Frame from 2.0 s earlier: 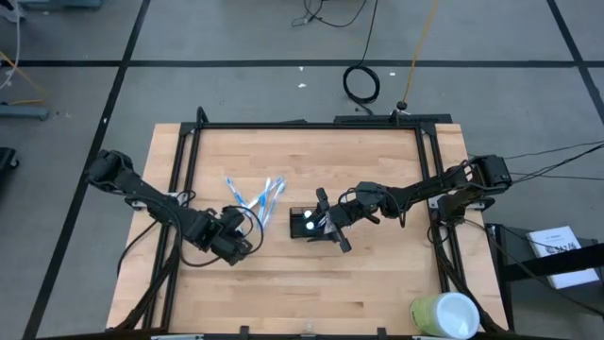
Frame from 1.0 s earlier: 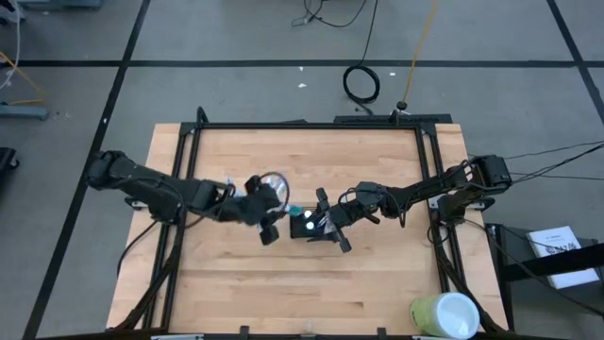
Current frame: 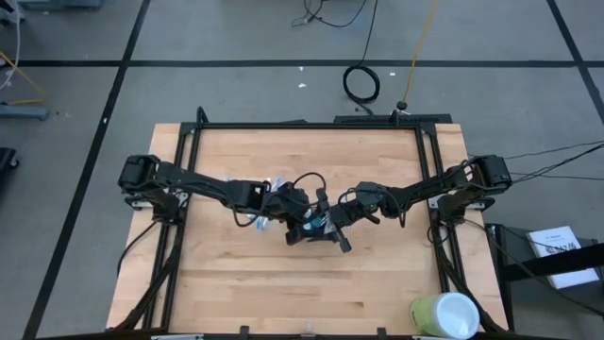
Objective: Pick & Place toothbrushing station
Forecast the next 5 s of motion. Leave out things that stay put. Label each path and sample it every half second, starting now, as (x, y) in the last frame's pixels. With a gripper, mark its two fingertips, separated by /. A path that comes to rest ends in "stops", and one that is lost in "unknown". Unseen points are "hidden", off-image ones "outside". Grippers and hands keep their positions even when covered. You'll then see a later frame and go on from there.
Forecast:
wrapped blue toothbrush: (263, 203) (263, 203) (263, 203) (263, 203) (263, 203) (263, 203) (259, 202) (258, 200) (269, 198) (277, 199) (279, 206)
wrapped blue toothbrush: (239, 197) hidden hidden hidden (239, 197) (240, 197) (241, 197) (239, 194) (229, 189) (224, 186) (223, 185)
left gripper: (311, 222)/(309, 214) (290, 216)/(286, 202) (270, 210)/(264, 190) (261, 204)/(247, 187) (262, 200)/(239, 190) (261, 200)/(239, 193) (256, 196)/(244, 193) (258, 191)/(255, 190) (274, 187)/(272, 184) (287, 190)/(285, 186) (296, 194)/(294, 190)

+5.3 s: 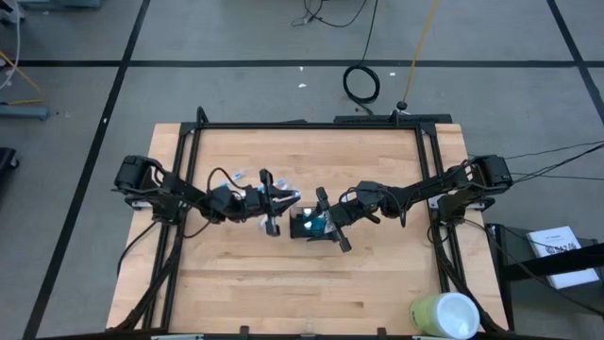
wrapped blue toothbrush: (280, 210) (282, 210) (284, 209) (293, 211) (299, 211) (296, 209) stops
wrapped blue toothbrush: (223, 185) (223, 185) (223, 185) (222, 186) (221, 187) (221, 187) (221, 187) (221, 187) (221, 187) (235, 179) (248, 171)
left gripper: (301, 196)/(299, 193) (302, 197)/(300, 193) (304, 197)/(303, 193) (310, 200)/(308, 196) (312, 203)/(310, 192) (304, 192)/(297, 176) (289, 173)/(277, 157) (255, 183)/(235, 172) (242, 184)/(226, 175) (251, 173)/(241, 166) (261, 161)/(255, 157)

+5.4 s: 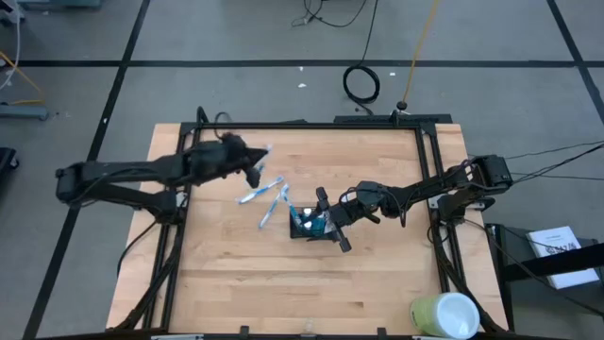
wrapped blue toothbrush: (260, 164) (267, 182) (273, 193) (288, 203) (294, 209) stops
left gripper: (269, 152)/(267, 149) (267, 175)/(266, 173) (270, 186)/(270, 183) (287, 193)/(286, 191) (294, 198)/(293, 195) (299, 200)/(296, 192) (298, 199)/(291, 184) (286, 189)/(276, 171) (278, 192)/(264, 177) (270, 192)/(255, 183) (266, 185)/(261, 182)

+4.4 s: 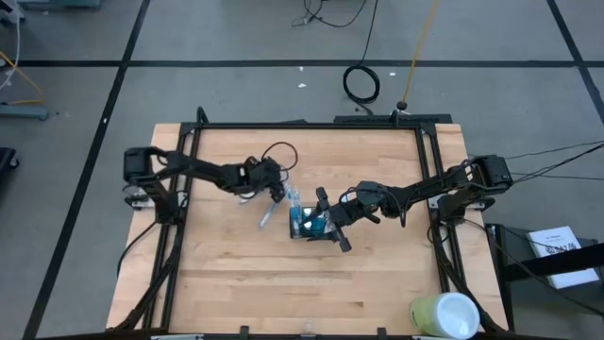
wrapped blue toothbrush: (261, 191) (260, 190) (257, 183) (265, 191) (285, 205) (299, 215) (303, 217) stops
left gripper: (272, 194)/(254, 182) (265, 188)/(261, 184) (267, 174)/(263, 171) (271, 184)/(269, 180) (291, 198)/(289, 194) (307, 205)/(305, 202) (310, 208)/(308, 204) (314, 212)/(306, 200) (295, 206)/(285, 185) (279, 188)/(261, 176) (281, 202)/(261, 193)

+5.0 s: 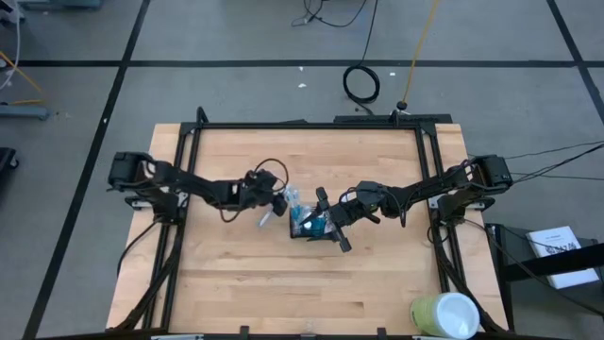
wrapped blue toothbrush: (273, 206) (273, 206) (271, 205) (273, 205) (274, 204) (278, 205) (293, 212) (302, 216) (306, 216) (305, 213) (306, 210)
left gripper: (281, 202)/(261, 193) (282, 202)/(268, 195) (277, 198)/(273, 195) (280, 197)/(276, 194) (283, 196)/(280, 193) (287, 197)/(285, 193) (296, 206)/(296, 202) (306, 212)/(306, 208) (312, 211)/(311, 206) (310, 212)/(301, 190) (303, 209)/(295, 193)

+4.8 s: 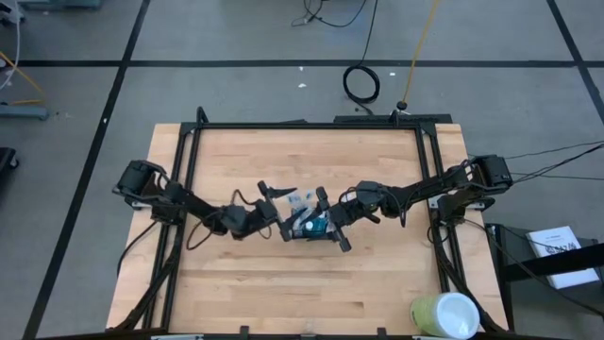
left gripper: (308, 208)/(297, 188) (297, 210)/(292, 200) (279, 213)/(278, 212) (239, 206)/(239, 204) (231, 211)/(231, 208) (230, 217)/(230, 214) (229, 223)/(230, 219) stops

